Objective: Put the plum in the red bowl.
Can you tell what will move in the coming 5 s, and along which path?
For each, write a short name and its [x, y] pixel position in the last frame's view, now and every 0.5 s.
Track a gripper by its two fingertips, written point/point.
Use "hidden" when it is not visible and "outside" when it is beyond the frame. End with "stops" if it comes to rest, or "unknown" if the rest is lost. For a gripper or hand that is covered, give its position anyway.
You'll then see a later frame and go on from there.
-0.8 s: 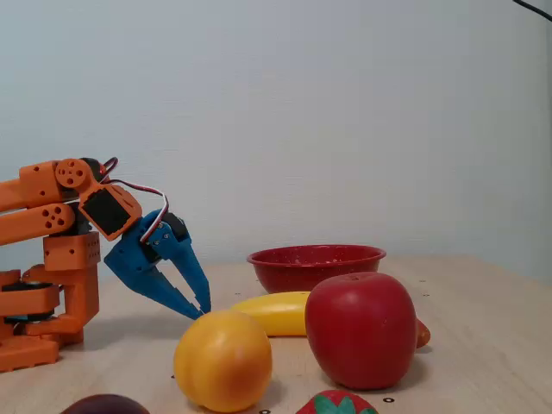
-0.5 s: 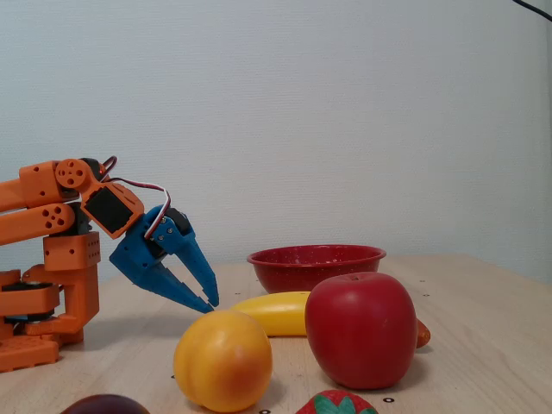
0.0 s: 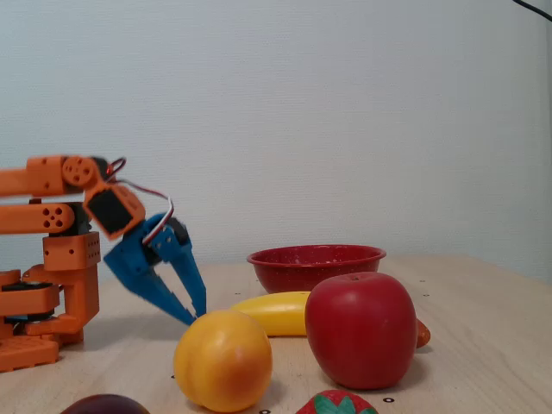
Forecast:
blue gripper: [195, 326]/[203, 317] [211, 261]/[217, 254] [136, 305]/[206, 287] [60, 349]/[195, 320] [26, 403]/[180, 381] [20, 412]/[189, 408] [19, 412]/[199, 412] [19, 412]/[208, 412] [19, 412]/[207, 412] [29, 412]/[217, 412] [28, 412]/[203, 412]

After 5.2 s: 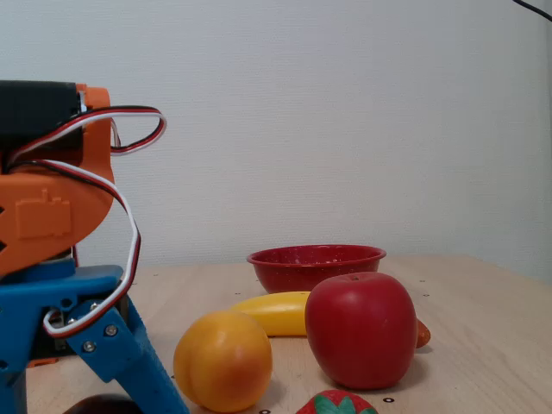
dark purple plum: [106, 407] [97, 392] [205, 223] [315, 96] [282, 138] [297, 217] [315, 241] [334, 266] stops
blue gripper: [28, 412]/[197, 412] [20, 412]/[185, 405] [157, 259]/[278, 228] [303, 128]/[350, 90] [273, 163]/[303, 134] [278, 229]/[314, 213] [282, 205]/[304, 193] [285, 180]/[294, 174] [191, 182]/[199, 176] [184, 255]/[190, 248] [193, 327]/[202, 317]

